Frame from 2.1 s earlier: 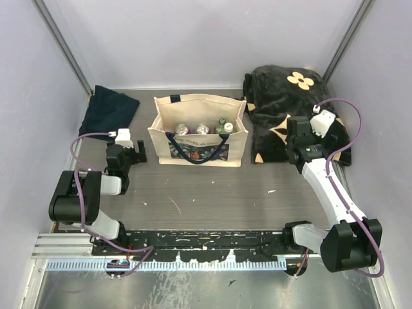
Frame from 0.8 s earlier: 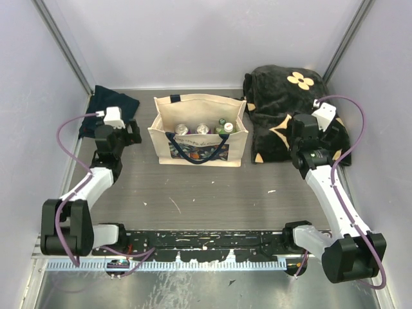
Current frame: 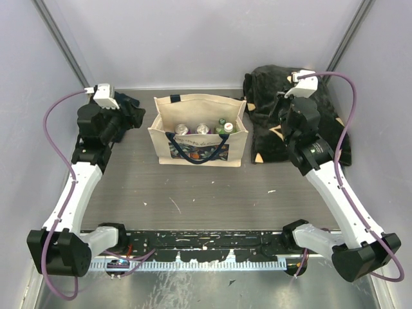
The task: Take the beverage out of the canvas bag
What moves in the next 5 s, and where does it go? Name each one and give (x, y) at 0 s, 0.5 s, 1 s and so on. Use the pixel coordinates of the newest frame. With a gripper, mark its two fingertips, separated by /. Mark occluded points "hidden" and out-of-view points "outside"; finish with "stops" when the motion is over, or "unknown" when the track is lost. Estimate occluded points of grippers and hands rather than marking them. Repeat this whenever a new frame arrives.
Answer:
canvas tote bag: (198, 131) (198, 131) (198, 131) (198, 131) (197, 132) (197, 134) (198, 135) (202, 135) (204, 136) (205, 136) (208, 136)
robot's left gripper: (128, 109)/(144, 108) (139, 114)/(139, 114) (144, 116)/(145, 116) (145, 116)/(157, 116) (165, 135)/(173, 136) (172, 144)/(172, 144) (171, 149)/(171, 149) (176, 154)/(176, 154) (175, 158)/(175, 158) (176, 160)/(176, 160) (180, 162)/(180, 162)
robot's right gripper: (277, 95)/(277, 95) (244, 94)/(245, 94) (214, 114)/(215, 113) (208, 140)/(208, 140) (211, 160)/(211, 160) (210, 168)/(210, 167) (204, 164)/(217, 161) (206, 151)/(222, 147) (201, 130)/(218, 127) (210, 130)/(227, 129) (217, 124)/(235, 123)

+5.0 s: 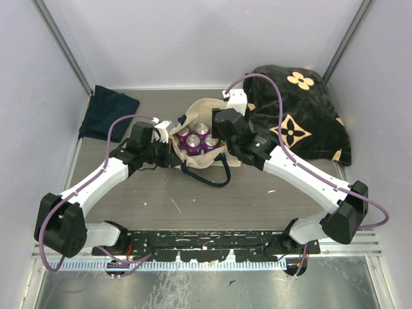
orange drink bottle: (226, 139) hidden hidden (225, 136) (225, 137) (226, 137) (247, 116) (268, 131) (270, 166) (267, 170) (268, 167)
robot's right gripper: (218, 124)/(235, 123) (211, 121)/(228, 118) (225, 111)/(242, 110) (221, 119)/(237, 117) (219, 128)/(233, 126) (225, 126)/(233, 124) (235, 92)/(244, 91) (309, 91)/(320, 95) (272, 148)/(281, 149) (271, 146)/(280, 148) (265, 144)/(289, 151)

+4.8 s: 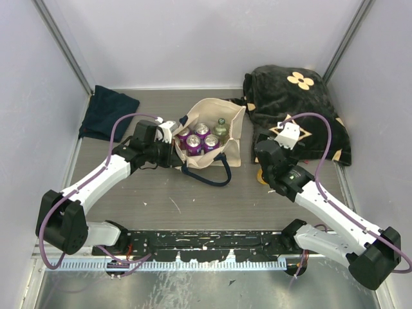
clear glass bottle with green cap: (221, 131) (221, 131) hidden hidden hidden hidden hidden hidden (219, 127) (212, 122) (240, 145)
robot's right gripper: (264, 144)/(288, 151) (264, 114)/(290, 121) (223, 104)/(229, 103) (213, 129)/(229, 127) (219, 136)/(236, 136) (215, 125)/(231, 125) (219, 122)/(226, 122) (219, 122)/(226, 122) (216, 116)/(223, 114) (208, 102)/(216, 99) (242, 124)/(251, 121)

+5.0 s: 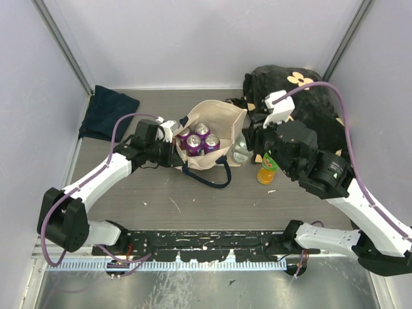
clear glass bottle with green cap: (243, 147) (251, 186) stops
purple soda can: (212, 144) (212, 144) (212, 144) (212, 144) (212, 144) (212, 144) (212, 144) (212, 145) (212, 144) (212, 141) (214, 127)
robot's right gripper: (243, 128)/(252, 126) (249, 172)/(257, 171) (251, 175)/(259, 175) (244, 171)/(268, 169) (229, 138)/(242, 136) (204, 136)/(205, 136) (205, 140)/(224, 136) (206, 145)/(224, 140) (206, 148)/(221, 144) (207, 146)/(222, 142) (210, 121)/(228, 115)

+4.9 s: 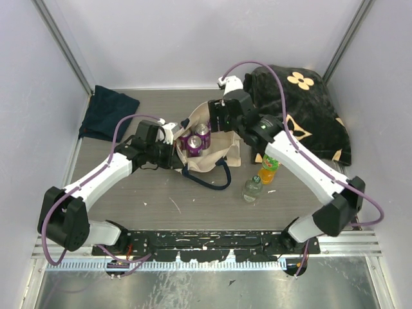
purple soda can: (216, 122) (201, 162) hidden hidden (223, 200) stops
purple soda can: (203, 136) (203, 136) (203, 136) (203, 136) (203, 136) hidden (203, 136) (203, 136) (203, 136) (203, 136) (208, 128)
robot's right gripper: (210, 121)/(228, 117) (197, 163)/(214, 150) (210, 196)/(225, 184) (219, 202)/(234, 194) (213, 198)/(234, 188) (192, 147)/(209, 140) (198, 136)/(213, 133) (193, 129)/(212, 126) (194, 130)/(211, 129) (195, 130)/(210, 129) (199, 125)/(214, 122)

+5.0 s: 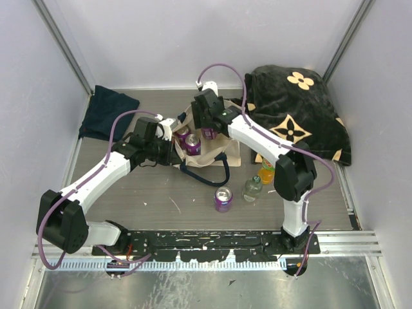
purple soda can: (209, 127) (190, 134) (190, 175) (195, 193) (196, 197) (202, 202) (200, 198) (198, 195) stops
robot's right gripper: (199, 122)/(214, 118) (180, 124)/(198, 116) (173, 167)/(190, 154) (177, 192)/(190, 178) (179, 197)/(192, 184) (188, 204)/(200, 192) (190, 197)/(203, 187) (188, 194)/(205, 182) (184, 139)/(201, 132) (188, 141)/(205, 134) (185, 147)/(202, 138)

